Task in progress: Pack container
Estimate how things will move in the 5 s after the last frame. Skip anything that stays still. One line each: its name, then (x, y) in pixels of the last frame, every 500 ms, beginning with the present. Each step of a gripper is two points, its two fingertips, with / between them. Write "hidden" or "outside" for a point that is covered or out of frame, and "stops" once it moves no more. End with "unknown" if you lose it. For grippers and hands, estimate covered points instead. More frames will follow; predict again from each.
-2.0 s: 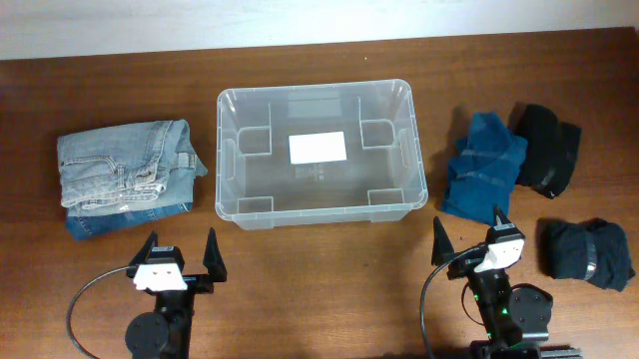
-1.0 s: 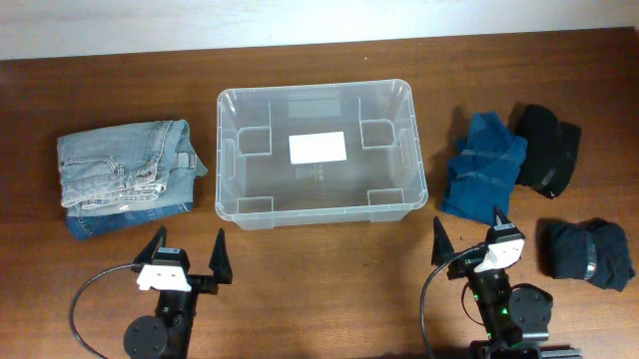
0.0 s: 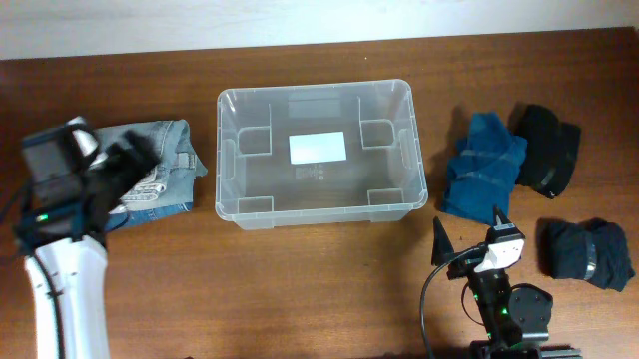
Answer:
light blue folded jeans: (129, 167) (129, 167) (132, 161) (148, 132) (203, 64) (267, 86) (284, 134) (296, 151) (303, 176) stops
left gripper: (132, 132)/(156, 160) (127, 162)/(145, 179) (129, 168)/(141, 180) (145, 133)/(150, 143) (208, 91)/(212, 102) (264, 90)/(269, 97) (288, 128)/(290, 138) (280, 118)/(284, 146) (287, 138)/(277, 172) (92, 139)/(114, 163) (131, 192)/(143, 204)

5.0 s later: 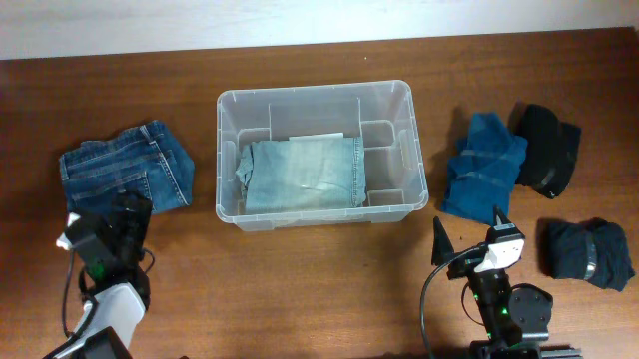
dark blue folded jeans: (126, 177) (126, 177) (134, 148) (141, 112) (176, 76) (254, 54) (277, 102) (284, 120) (289, 152) (301, 169) (304, 166)
left gripper: (131, 192)/(143, 204) (127, 187)/(135, 196) (126, 159)/(133, 168) (125, 121)/(131, 131) (165, 74)/(169, 87) (250, 66)/(257, 73) (282, 102)/(286, 110) (289, 121)/(293, 129) (295, 160)/(297, 172) (285, 164)/(280, 193) (292, 161)/(285, 190)

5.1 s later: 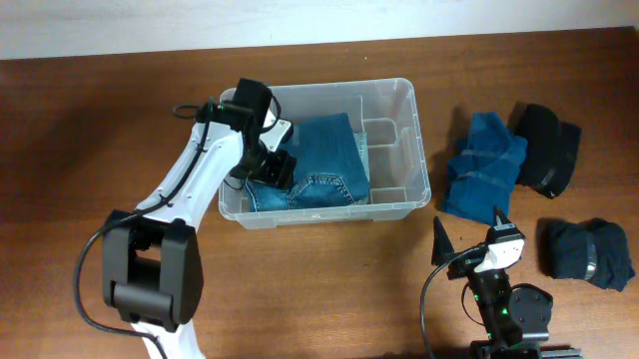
blue taped garment bundle: (484, 170) (484, 170) (484, 170) (484, 169) (485, 168) (486, 167) (459, 80) (384, 118) (379, 142) (378, 150) (379, 152)
left gripper: (294, 160)/(287, 188) (267, 79)/(260, 121) (153, 50)/(158, 96) (121, 56)/(131, 101) (129, 64)/(137, 105) (136, 71)/(143, 109) stops
right gripper: (436, 216)/(496, 206) (443, 205)/(506, 194) (470, 164)/(537, 167) (484, 141)/(525, 175) (486, 149)/(515, 171) (489, 158)/(505, 168) (457, 87)/(473, 95) (380, 121)/(397, 129) (372, 145)/(390, 153) (367, 153)/(390, 161) (358, 153)/(402, 164)

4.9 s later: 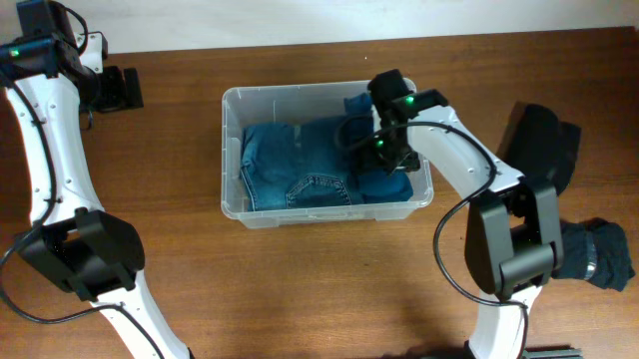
black taped garment bundle: (543, 150) (543, 150) (543, 150) (543, 150) (543, 150) (542, 154) (544, 112) (394, 100) (378, 138) (379, 145) (379, 145)
right gripper: (359, 158)/(399, 168) (351, 136)/(411, 148) (436, 87)/(497, 104) (511, 121)/(563, 144) (524, 142)/(567, 162) (531, 148)/(555, 162) (543, 104)/(567, 116) (387, 104)/(411, 114) (365, 141)/(389, 149) (360, 140)/(392, 149) (351, 124)/(403, 136)

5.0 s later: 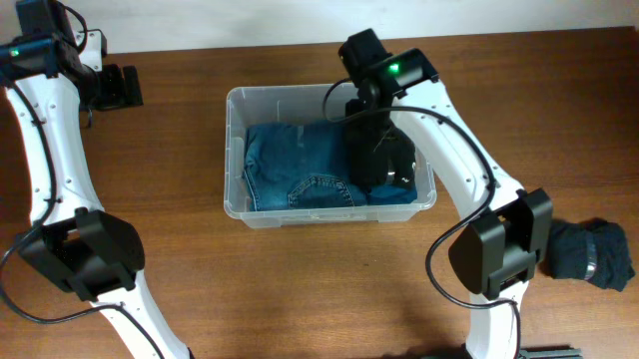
small dark navy garment bundle: (589, 253) (589, 253) (589, 253) (589, 253) (589, 253) (589, 253) (586, 253) (578, 258) (563, 153) (447, 140) (330, 128)
right gripper: (351, 124)/(403, 136) (351, 127)/(400, 139) (361, 92)/(413, 108) (432, 134)/(474, 163) (503, 176)/(535, 218) (573, 217)/(595, 273) (573, 235)/(583, 273) (569, 243)/(577, 269) (561, 146)/(571, 170) (441, 137)/(453, 160) (321, 128)/(335, 150)

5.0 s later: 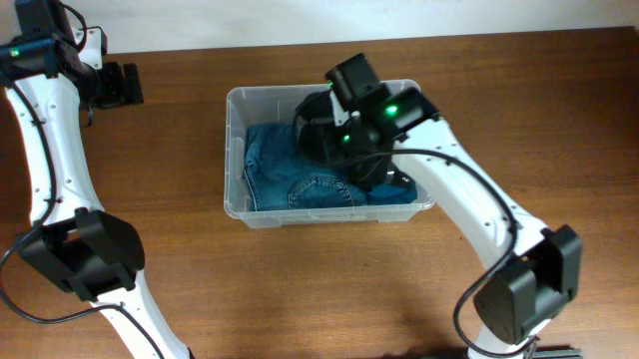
small dark navy garment bundle: (330, 128) (312, 149) (314, 155) stops
right gripper: (321, 128)/(335, 150) (301, 146)/(316, 170) (298, 142)/(323, 174) (323, 110)/(361, 145) (432, 82)/(474, 134) (519, 119)/(570, 156) (517, 123)/(608, 124) (477, 173)/(551, 170) (445, 212)/(505, 206) stops

